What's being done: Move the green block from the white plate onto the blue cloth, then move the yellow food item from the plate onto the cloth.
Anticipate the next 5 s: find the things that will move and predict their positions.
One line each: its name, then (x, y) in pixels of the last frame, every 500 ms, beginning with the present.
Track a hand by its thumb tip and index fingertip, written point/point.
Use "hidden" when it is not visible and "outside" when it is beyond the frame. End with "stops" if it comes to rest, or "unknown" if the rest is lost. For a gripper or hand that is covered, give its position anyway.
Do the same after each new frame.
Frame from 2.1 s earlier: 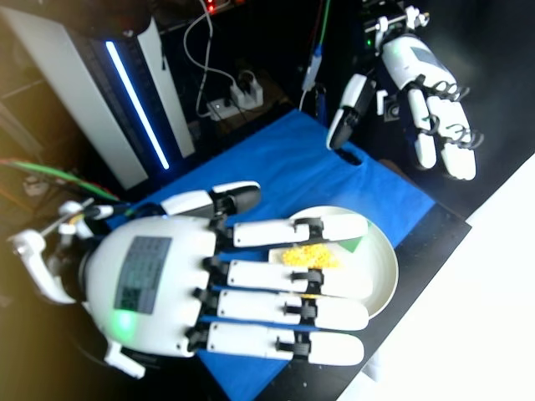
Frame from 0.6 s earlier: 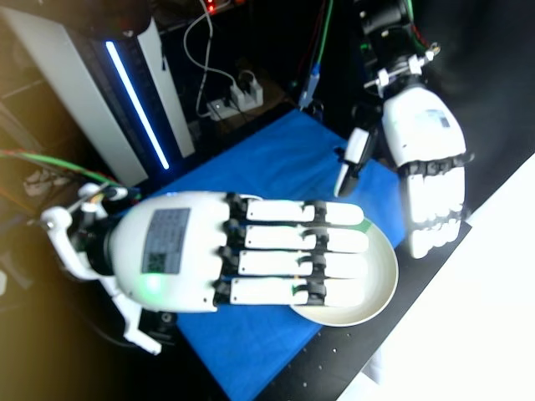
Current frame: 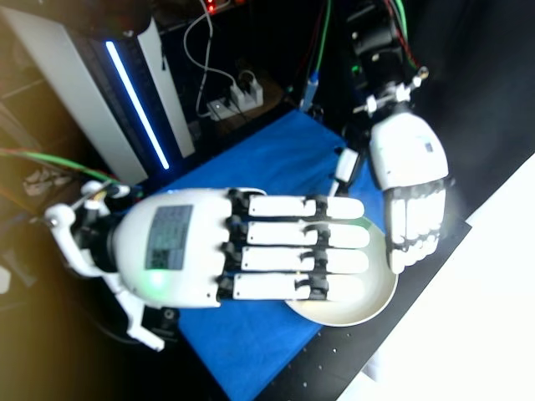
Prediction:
green block: (352, 235) (352, 235) hidden hidden (364, 201) (339, 174) (307, 159) (301, 159) (302, 163) (303, 168) (307, 171)
left robot hand: (264, 200)/(362, 208) (266, 198)/(363, 207) (267, 197)/(364, 206) (266, 196)/(364, 206) (267, 196)/(364, 207) (263, 198)/(358, 214) stops
right robot hand: (333, 209)/(397, 271) (335, 217)/(385, 273) (340, 222)/(366, 255) (344, 221)/(358, 244) (358, 194)/(373, 221) (335, 163)/(336, 180) (304, 150)/(298, 165) (299, 150)/(294, 169) (298, 154)/(295, 176) (297, 157)/(296, 183) (297, 153)/(296, 188)

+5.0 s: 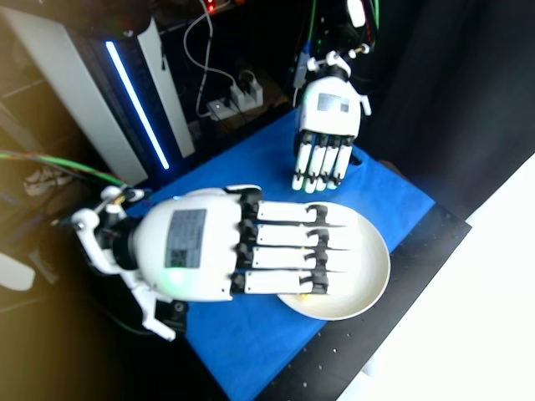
yellow food item: (302, 265) (302, 265) hidden (302, 265) (302, 265) hidden hidden hidden hidden (292, 209) (245, 190)
left robot hand: (260, 196)/(355, 215) (267, 199)/(362, 214) (303, 213)/(390, 222) (328, 216)/(398, 220) (330, 219)/(410, 216) (319, 229)/(397, 232) (309, 239)/(378, 246) (307, 244)/(343, 254) (306, 231)/(327, 237) (292, 178)/(317, 182) (250, 161)/(273, 163)
right robot hand: (297, 153)/(296, 188) (285, 140)/(306, 185) (305, 124)/(350, 157) (344, 134)/(436, 161) (350, 133)/(447, 156) (349, 135)/(445, 159) (348, 136)/(443, 161) (345, 138)/(438, 165) (345, 141)/(432, 171) (346, 145)/(428, 176) (338, 144)/(425, 179)

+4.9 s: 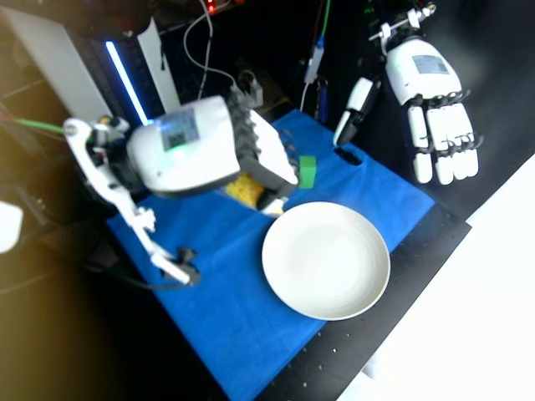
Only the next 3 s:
yellow food item: (250, 186) (227, 204) hidden hidden hidden hidden (232, 188)
left robot hand: (255, 157)/(280, 159) (228, 177)/(247, 180) (230, 171)/(271, 164) (229, 161)/(292, 150) (218, 137)/(296, 137) (207, 113)/(300, 124) (165, 79)/(251, 61)
right robot hand: (337, 145)/(424, 180) (340, 141)/(432, 175) (342, 141)/(433, 174) (338, 137)/(428, 166) (317, 117)/(405, 130) (296, 98)/(382, 95) (278, 54)/(394, 35)

